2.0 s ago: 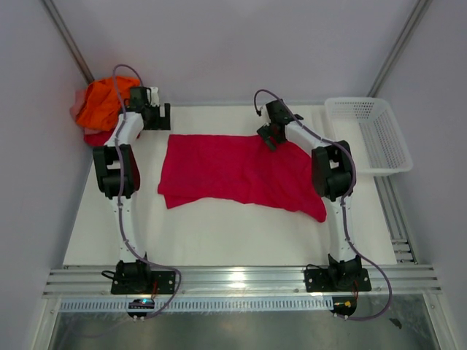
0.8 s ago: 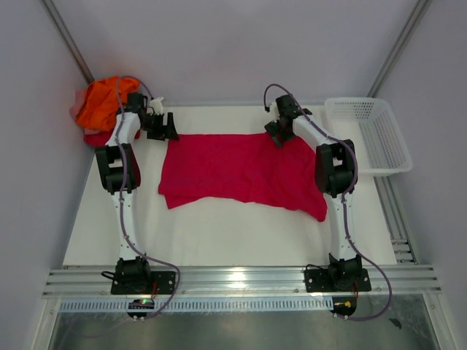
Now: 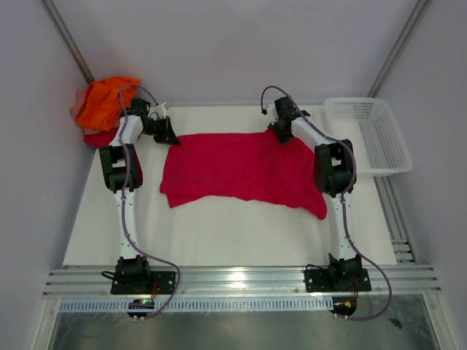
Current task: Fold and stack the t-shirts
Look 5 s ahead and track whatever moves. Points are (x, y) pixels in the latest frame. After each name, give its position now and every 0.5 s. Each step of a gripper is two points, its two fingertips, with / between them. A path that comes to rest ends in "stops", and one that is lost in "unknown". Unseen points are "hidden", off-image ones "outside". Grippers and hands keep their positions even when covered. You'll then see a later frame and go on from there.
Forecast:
crimson t-shirt: (244, 169) (247, 154) (247, 137) (247, 153) (248, 186) (248, 186) (248, 186) (248, 186) (248, 186) (248, 186) (245, 182)
robot's left gripper: (180, 144)/(180, 144) (177, 126)/(177, 126) (166, 89)/(166, 89) (164, 147)/(164, 148) (161, 133)/(171, 147) (167, 146)/(180, 145) (168, 153)/(182, 151) (164, 151)/(180, 149) (167, 153)/(182, 151) (177, 152)/(179, 152) (176, 141)/(176, 141)
robot's right gripper: (285, 142)/(285, 142) (288, 118)/(288, 118) (306, 90)/(306, 90) (314, 165)/(316, 162) (299, 178)/(313, 157) (294, 153)/(313, 139) (297, 137)/(316, 126) (295, 141)/(314, 130) stops

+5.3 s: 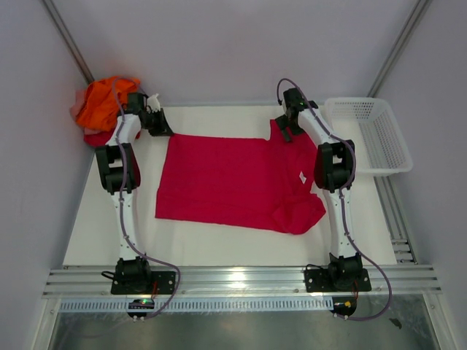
crimson t-shirt: (243, 179) (242, 176) (241, 172) stops
robot's left gripper: (174, 134)/(174, 134) (169, 123)/(170, 123) (167, 128)/(168, 128) (164, 130)/(169, 129) (157, 112)/(177, 114) (161, 170)/(179, 174) (163, 174)/(179, 178) (156, 182)/(174, 186) (158, 186)/(175, 189) (161, 185)/(174, 188) (164, 190)/(165, 190)
robot's right gripper: (292, 140)/(311, 130) (292, 134)/(311, 124) (293, 125)/(312, 115) (300, 103)/(322, 92) (294, 164)/(312, 151) (288, 188)/(304, 172) (276, 194)/(289, 178) (275, 192)/(289, 176) (275, 193)/(289, 177) (275, 193)/(289, 177) (272, 180)/(287, 165)

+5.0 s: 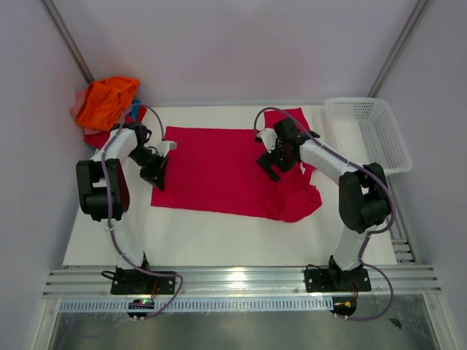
robot's left gripper: (164, 190)/(164, 190) (154, 188)/(168, 193) (158, 193)/(170, 196) (158, 189)/(171, 192) (158, 187)/(171, 191) (164, 189)/(165, 189) (164, 187)/(164, 187) (158, 184)/(158, 184) (162, 193)/(162, 193) (156, 183)/(162, 206) (164, 172)/(179, 181)
robot's right gripper: (272, 179)/(287, 164) (269, 167)/(285, 153) (272, 178)/(288, 165) (271, 179)/(287, 166) (270, 179)/(286, 167) (270, 179)/(286, 167) (270, 178)/(286, 166) (269, 168)/(285, 155) (275, 166)/(294, 152) (280, 171)/(298, 157) (269, 175)/(286, 160)

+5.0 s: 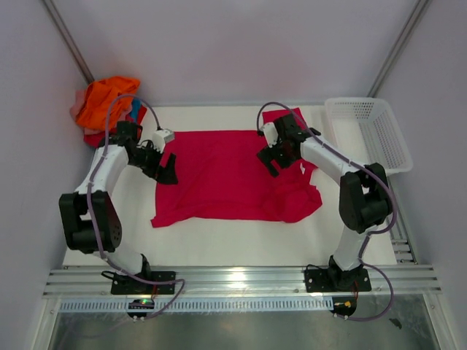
robot's left gripper: (163, 172)/(178, 182) (172, 169)/(187, 173) (170, 168)/(186, 171) (170, 161)/(186, 163) (170, 162)/(186, 164) (169, 171)/(185, 173) stops
robot's right gripper: (271, 174)/(288, 160) (241, 190)/(253, 172) (233, 198)/(245, 180) (237, 210)/(247, 191) (246, 216)/(255, 195) (250, 209)/(261, 188) (267, 197)/(281, 179) (270, 201)/(279, 189) (268, 211)/(279, 196) (261, 207)/(271, 193) (263, 207)/(270, 197)

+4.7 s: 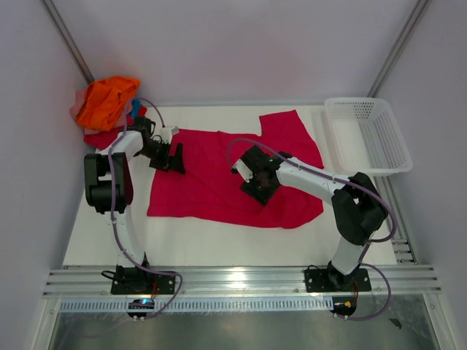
robot's right gripper: (262, 204)/(269, 194) (263, 206)/(270, 196) (265, 205)/(272, 195) (269, 203)/(269, 203) (284, 202)/(284, 202) (286, 232)/(287, 227) (280, 231)/(283, 212) (266, 217)/(272, 201) (271, 221)/(277, 204) (278, 215)/(285, 198) (272, 200)/(282, 186)

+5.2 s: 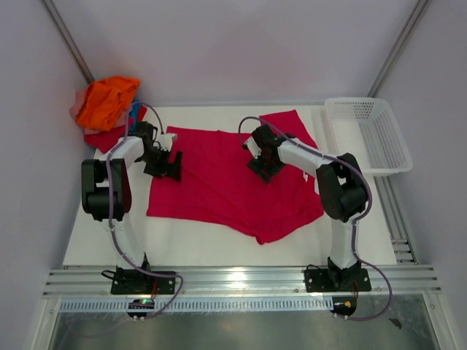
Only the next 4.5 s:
robot's left gripper: (162, 178)/(181, 181) (158, 186)/(177, 190) (152, 192)/(172, 197) (146, 196)/(167, 203) (143, 201)/(165, 208) (141, 206)/(163, 213) (155, 178)/(175, 185) (174, 179)/(192, 186) stops
robot's right gripper: (267, 182)/(279, 169) (264, 159)/(277, 148) (262, 153)/(276, 144) (265, 152)/(279, 144) (265, 148)/(280, 140) (264, 143)/(279, 133) (277, 141)/(298, 128) (292, 195)/(308, 179) (279, 196)/(292, 182) (277, 200)/(288, 186)

